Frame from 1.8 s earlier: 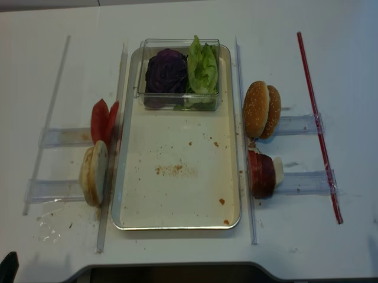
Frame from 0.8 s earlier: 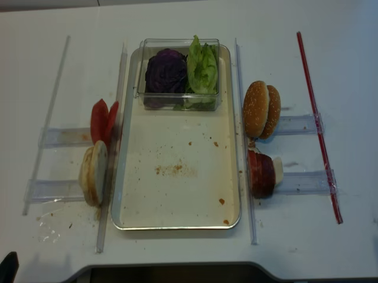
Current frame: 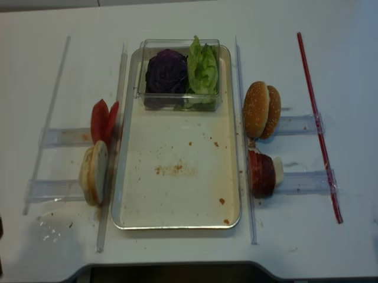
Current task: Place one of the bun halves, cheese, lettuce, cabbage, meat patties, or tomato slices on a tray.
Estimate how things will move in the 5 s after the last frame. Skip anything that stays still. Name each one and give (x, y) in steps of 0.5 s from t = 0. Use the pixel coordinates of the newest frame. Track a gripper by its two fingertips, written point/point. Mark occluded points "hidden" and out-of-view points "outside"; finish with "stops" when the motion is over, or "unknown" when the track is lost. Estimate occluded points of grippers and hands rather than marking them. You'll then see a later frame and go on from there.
plain bottom bun half: (98, 173) (98, 173) (98, 173) (98, 173) (98, 173) (100, 173) (101, 173) (98, 173) (99, 160) (111, 160) (137, 164)
black robot gripper: outside (0, 203)/(9, 202) (17, 195)/(41, 195) (55, 179)/(80, 180) (86, 169)/(111, 171) (92, 176)/(118, 178) (92, 179)/(113, 179) (90, 176)/(104, 176) (92, 162)/(106, 162) (100, 159)/(113, 159) (125, 164)/(137, 164)

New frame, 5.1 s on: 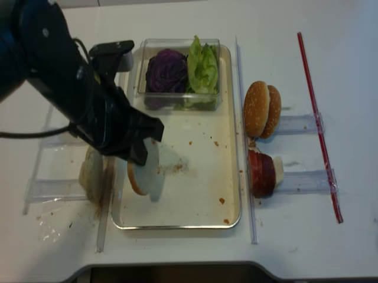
plain bottom bun half: (144, 165) (161, 165) (179, 165) (184, 166) (184, 168) (185, 171) stops
black robot gripper: (132, 165)/(144, 165) (150, 167)/(160, 165) (168, 169)/(177, 166) (169, 170)/(181, 166) (165, 171)/(180, 166) (160, 172)/(176, 167) (136, 165)/(154, 163) (120, 155)/(141, 156) (99, 136)/(121, 137) (59, 154)/(83, 155) (17, 195)/(42, 195)

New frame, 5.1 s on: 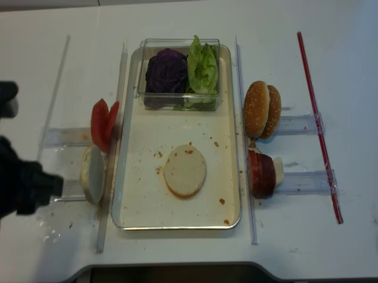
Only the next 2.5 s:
black robot gripper: (6, 214)/(31, 213) (0, 273)/(16, 271) (0, 255)/(13, 254) (0, 256)/(11, 255) (0, 254)/(8, 253) (0, 253)/(7, 252)

